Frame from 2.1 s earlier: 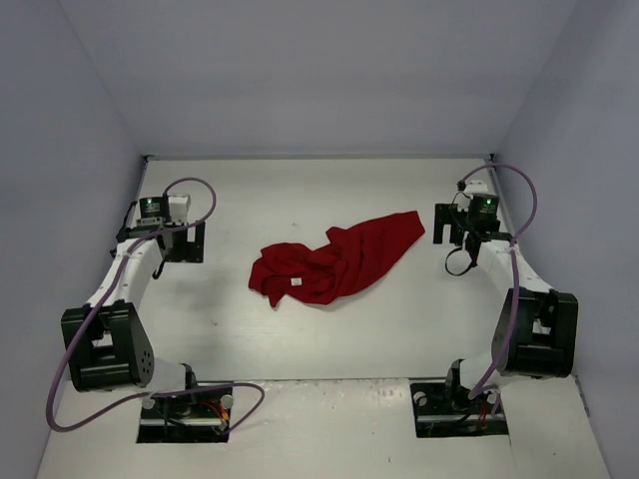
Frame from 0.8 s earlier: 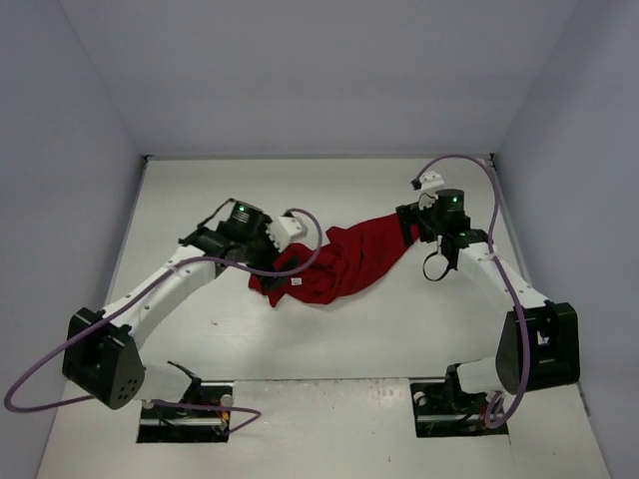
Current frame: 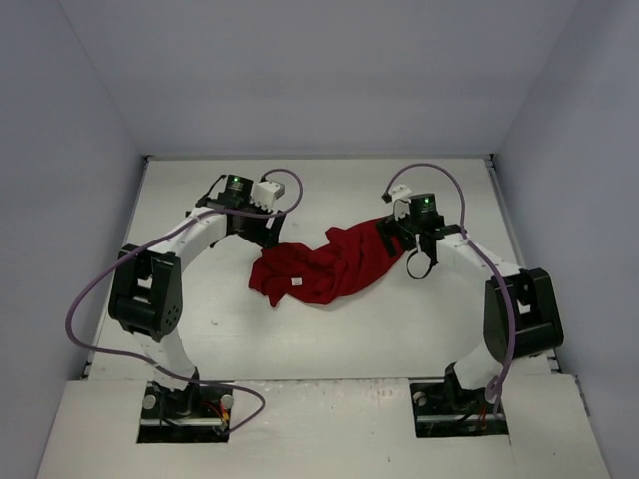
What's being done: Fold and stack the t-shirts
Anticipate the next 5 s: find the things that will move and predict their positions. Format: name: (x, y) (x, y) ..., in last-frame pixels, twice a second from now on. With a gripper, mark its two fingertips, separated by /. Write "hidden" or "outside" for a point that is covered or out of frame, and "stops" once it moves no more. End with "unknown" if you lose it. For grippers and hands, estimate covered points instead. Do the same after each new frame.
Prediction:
red t-shirt: (335, 260) (335, 260) (336, 261) (338, 262) (339, 263) (343, 265) (351, 269) (337, 266) (287, 244) stops
robot's left gripper: (256, 234)/(277, 245) (252, 236)/(276, 249) (229, 234)/(258, 245) (224, 233)/(254, 244) (230, 227)/(256, 247) (259, 263)/(269, 295) (267, 268)/(276, 298) (247, 234)/(261, 254) (203, 183)/(227, 202) (242, 173)/(262, 208) (274, 280)/(282, 311)
robot's right gripper: (386, 246)/(412, 231) (339, 211)/(351, 203) (325, 234)/(328, 232) (336, 231)/(337, 230) (373, 256)/(374, 254) (407, 275)/(407, 273) (420, 308)/(420, 277) (396, 274)/(406, 239) (385, 253)/(401, 230) (370, 242)/(383, 226) (375, 250)/(388, 235)

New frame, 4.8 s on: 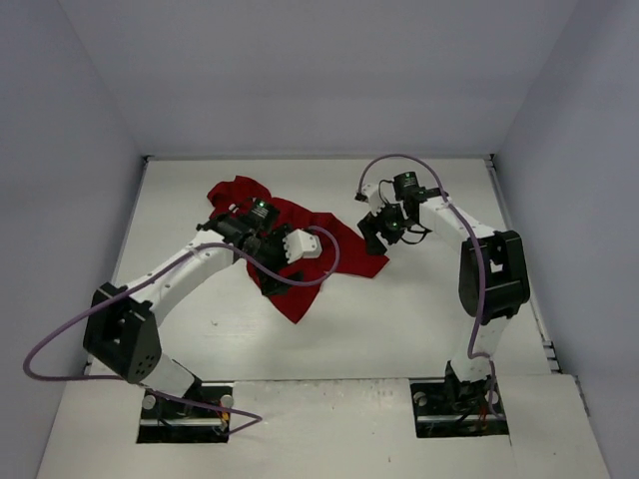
red t-shirt: (286, 242) (286, 242) (286, 242) (284, 242) (275, 237) (267, 235) (263, 235) (264, 237) (264, 237) (279, 232) (289, 229)
robot's left gripper: (276, 260)/(283, 292) (281, 283)/(290, 312) (297, 305)/(302, 333) (284, 311)/(285, 313) (231, 222)/(233, 224) (183, 221)/(186, 223) (174, 219)/(177, 220) (178, 219)/(180, 220) (177, 216)/(180, 217) (176, 227)/(178, 228) (175, 223)/(177, 224)
robot's right gripper: (368, 253)/(381, 237) (378, 250)/(392, 235) (382, 249)/(395, 234) (385, 249)/(399, 234) (383, 244)/(394, 226) (363, 273)/(365, 254) (371, 269)/(373, 254) (371, 267)/(373, 256) (372, 269)/(372, 268) (399, 197)/(399, 195) (407, 203)/(408, 201)

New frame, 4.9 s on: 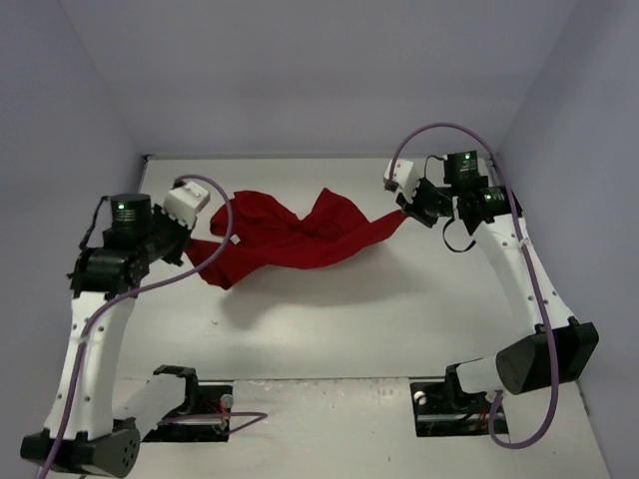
red t-shirt: (286, 236) (305, 204) (318, 221) (325, 209) (311, 117) (308, 116) (311, 162) (313, 199) (315, 222) (317, 231) (319, 238)
robot's left gripper: (185, 238)/(187, 240) (99, 158)/(103, 158) (104, 125)/(108, 126) (198, 109)/(200, 109) (155, 13)/(157, 13) (171, 63)/(174, 63) (200, 138)/(202, 139) (225, 259)/(226, 260) (225, 302)/(225, 304) (221, 322)/(221, 324) (227, 332)/(227, 334)
robot's right gripper: (403, 212)/(403, 210) (472, 123)/(475, 121) (480, 99)/(483, 97) (422, 94)/(424, 93) outside (432, 64)/(434, 64) (424, 127)/(426, 125) (419, 236)/(420, 234) (431, 278)/(431, 276) (439, 297)/(439, 295) (443, 302)/(442, 300)

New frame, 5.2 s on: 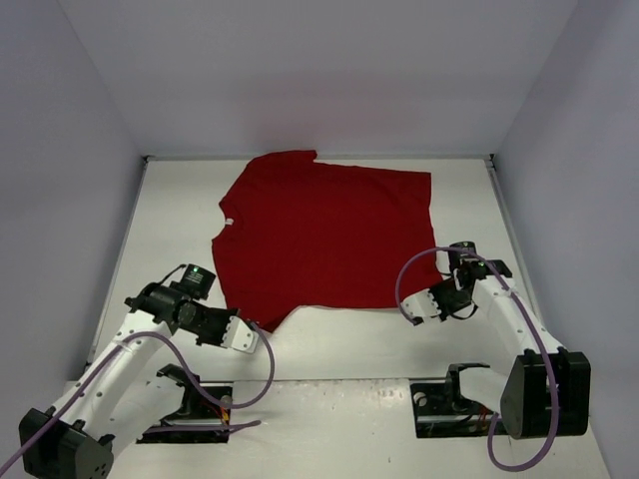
red t-shirt: (319, 239) (319, 246) (319, 252) stops
robot's left gripper: (234, 336)/(233, 339) (239, 352)/(238, 354) (239, 363)/(238, 365) (248, 342)/(228, 380) (261, 320)/(253, 348) (270, 317)/(269, 323) (263, 343)/(256, 350) (266, 351)/(245, 360) (273, 362)/(247, 370) (263, 389)/(244, 393) (264, 386)/(246, 391)
robot's right gripper: (444, 301)/(443, 299) (451, 302)/(449, 300) (456, 310)/(455, 307) (461, 317)/(445, 289) (409, 276)/(408, 271) (377, 272)/(377, 270) (387, 277)/(387, 275) (394, 277)/(395, 273) (399, 284)/(400, 279) (400, 276)/(400, 271) (404, 273)/(405, 268)

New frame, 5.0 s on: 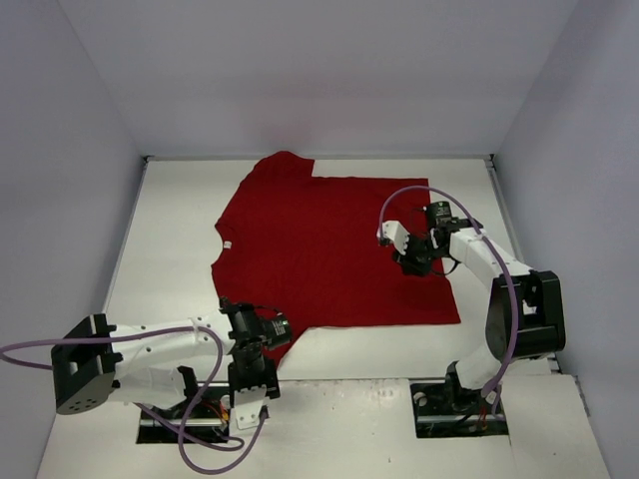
red t-shirt: (319, 255) (319, 255) (319, 255) (319, 254) (319, 253) (319, 253) (319, 253) (319, 247) (321, 233) stops
robot's left gripper: (264, 386)/(246, 390) (258, 382)/(242, 385) (259, 380)/(254, 381) (271, 371)/(268, 372) (269, 356)/(267, 358) (266, 344)/(265, 346) (261, 331)/(260, 333) (257, 302)/(257, 304) (257, 238)/(257, 239) (256, 222)/(260, 231) (227, 225)/(236, 238)
robot's right gripper: (404, 273)/(405, 268) (409, 284)/(410, 279) (413, 285)/(414, 280) (423, 283)/(423, 281) (441, 312)/(440, 305) (454, 325)/(450, 318) (451, 319)/(450, 318) (448, 273)/(448, 271) (432, 251)/(432, 249) (430, 249)/(433, 239) (344, 227)/(346, 217)

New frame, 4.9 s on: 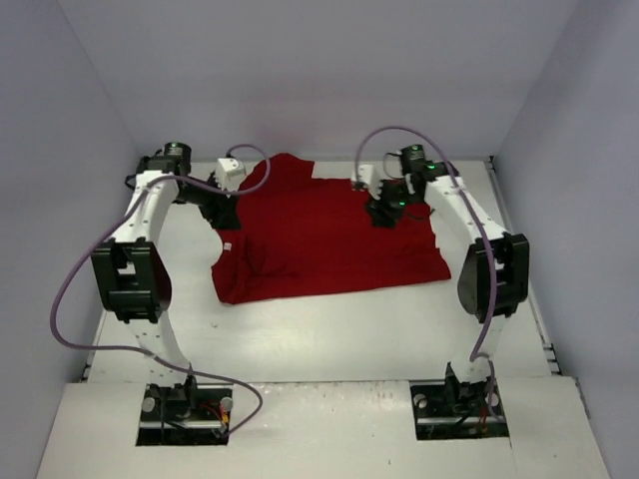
robot's left gripper: (233, 211)/(241, 226) (213, 245)/(225, 250) (198, 242)/(211, 244) (199, 243)/(212, 246) (199, 244)/(212, 247) (199, 243)/(212, 247) (199, 245)/(212, 249) (200, 248)/(213, 252) (200, 248)/(213, 253) (200, 247)/(213, 252) (207, 234)/(220, 241)
robot's right gripper: (372, 223)/(374, 210) (286, 244)/(289, 235) (258, 268)/(260, 252) (264, 266)/(265, 262) (268, 239)/(268, 238) (273, 256)/(275, 233) (270, 281)/(269, 258) (270, 269)/(271, 253) (271, 267)/(271, 262) (270, 259)/(270, 257) (280, 239)/(280, 237)

